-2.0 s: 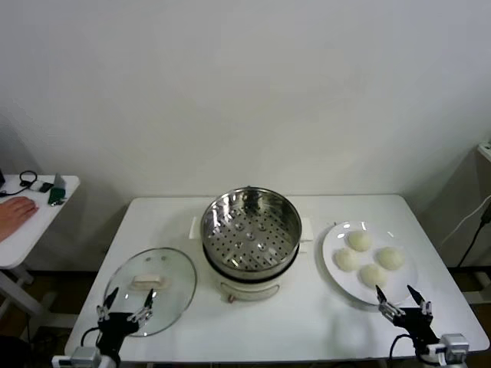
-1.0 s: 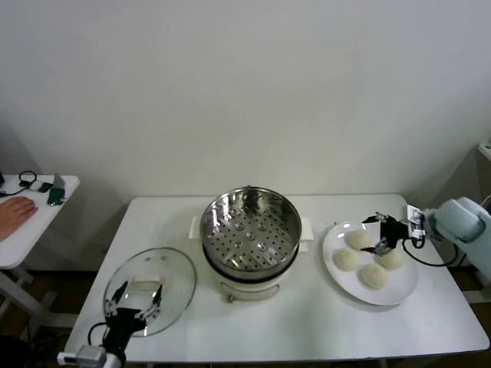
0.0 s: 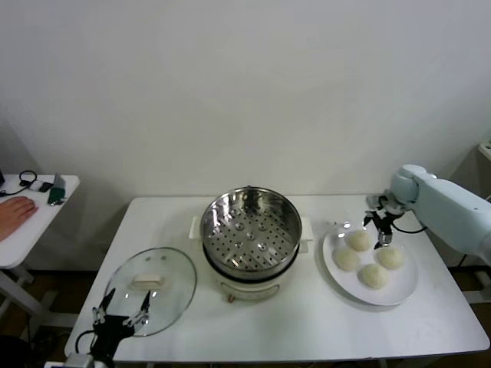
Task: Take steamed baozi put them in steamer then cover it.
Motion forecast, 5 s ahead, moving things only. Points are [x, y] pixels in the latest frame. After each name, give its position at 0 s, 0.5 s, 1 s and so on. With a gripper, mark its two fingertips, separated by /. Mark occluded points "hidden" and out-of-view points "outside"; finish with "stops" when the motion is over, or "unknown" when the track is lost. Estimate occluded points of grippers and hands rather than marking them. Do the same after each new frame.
white baozi: [359, 240] [357, 239] [356, 235] [352, 216] [312, 191] [264, 203] [252, 211] stops
robot's right gripper: [366, 229]/[375, 253] [363, 230]/[368, 251] [361, 234]/[367, 252] [352, 207]/[360, 225] [287, 177]/[305, 191] [256, 204]/[277, 211] [246, 210]/[266, 215] [243, 205]/[270, 213] [305, 179]/[326, 201] [355, 220]/[364, 247] [352, 243]/[358, 269]

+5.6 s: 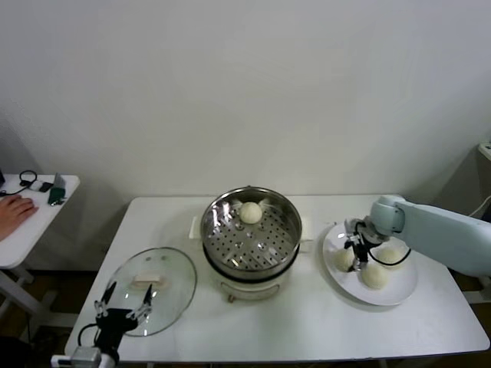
white baozi: [345, 259] [339, 219] [319, 201] [281, 214] [243, 227] [228, 234] stops
robot's left gripper: [116, 278]/[151, 280] [112, 275]/[148, 277] [112, 272]/[148, 274] [109, 271]/[145, 273] [108, 271]/[144, 273] [109, 271]/[145, 273] [110, 269]/[146, 272] [109, 272]/[145, 274] [109, 277]/[145, 279] stops
robot's right gripper: [348, 253]/[352, 275] [348, 229]/[352, 250] [298, 173]/[303, 196] [246, 196]/[251, 219] [233, 219]/[238, 241] [232, 219]/[238, 246] [289, 199]/[299, 226] [368, 227]/[379, 255] [381, 262]/[391, 290] [376, 266]/[386, 294] [374, 264]/[382, 289]

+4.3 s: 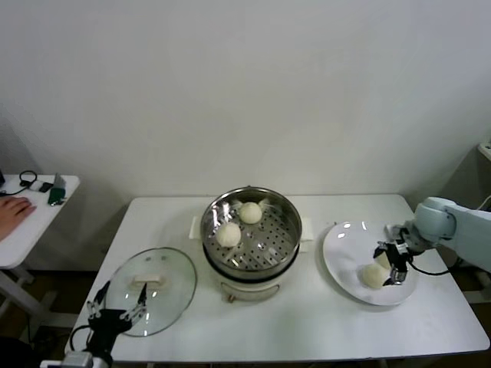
white baozi: [374, 275] [374, 275] [373, 273] [334, 241] [296, 209] [268, 232] [252, 255] stops
robot's right gripper: [378, 262]/[387, 290] [375, 264]/[383, 291] [374, 267]/[381, 288] [360, 235]/[369, 253] [293, 193]/[311, 209] [250, 236]/[272, 243] [243, 256]/[267, 259] [257, 228]/[286, 237] [359, 201]/[380, 225] [398, 235]/[410, 262] [397, 246]/[406, 271]

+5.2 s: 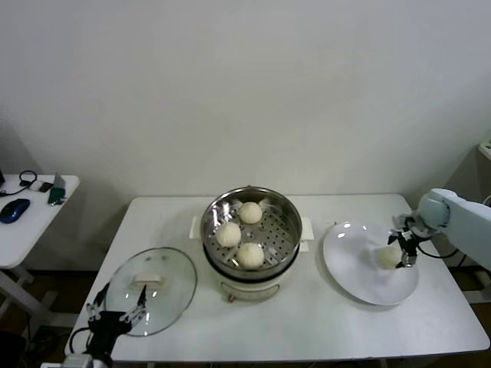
white baozi: [390, 257] [374, 235] [337, 183] [275, 205] [274, 228] stops
robot's left gripper: [109, 279]/[145, 281] [109, 277]/[145, 278] [111, 272]/[147, 274] [108, 272]/[145, 273] [107, 272]/[143, 274] [107, 270]/[143, 272] [112, 264]/[148, 267] [114, 254]/[150, 258] [99, 249]/[137, 259] [104, 256]/[129, 271] [123, 274]/[137, 289]
robot's right gripper: [393, 247]/[401, 272] [391, 244]/[396, 261] [338, 179]/[343, 198] [280, 200]/[286, 219] [278, 221]/[284, 240] [279, 209]/[287, 235] [283, 151]/[273, 176] [349, 149]/[326, 163] [370, 229]/[343, 235] [379, 272]/[351, 273] [380, 282]/[351, 281]

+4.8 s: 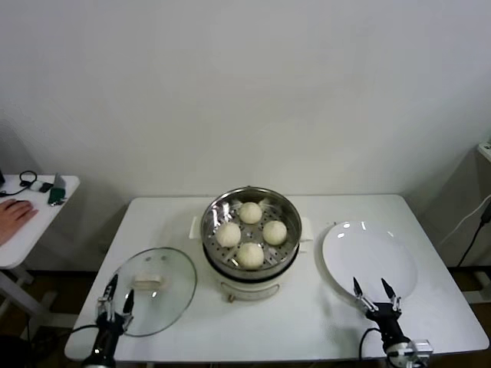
glass lid with white handle: [150, 291] [150, 291] [150, 291] [150, 290] [149, 289] [140, 273] [143, 239] [179, 225] [219, 226] [259, 227] [254, 228]
robot's left gripper: [117, 270]/[134, 285] [129, 273]/[141, 288] [136, 266]/[145, 282] [140, 262]/[146, 273] [146, 269]/[147, 271] [138, 256]/[139, 257] [123, 211]/[125, 213] [175, 196]/[176, 198] [234, 198]/[235, 200] [255, 197]/[255, 199] [249, 199]/[249, 201]
robot's right gripper: [380, 280]/[352, 279] [381, 284]/[353, 282] [383, 286]/[355, 284] [385, 286]/[356, 284] [385, 286]/[356, 284] [387, 283]/[357, 282] [389, 277]/[359, 278] [388, 274]/[358, 276] [389, 276]/[359, 278] stops

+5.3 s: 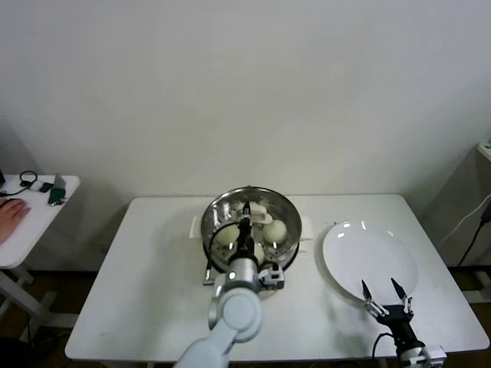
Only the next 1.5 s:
robot's left gripper: [248, 200]/[249, 202] [249, 198]/[249, 205] [245, 189]/[251, 210] [222, 195]/[244, 218]
robot's right gripper: [390, 280]/[360, 282] [389, 279]/[359, 282] [390, 277]/[360, 279] [395, 272]/[364, 272]

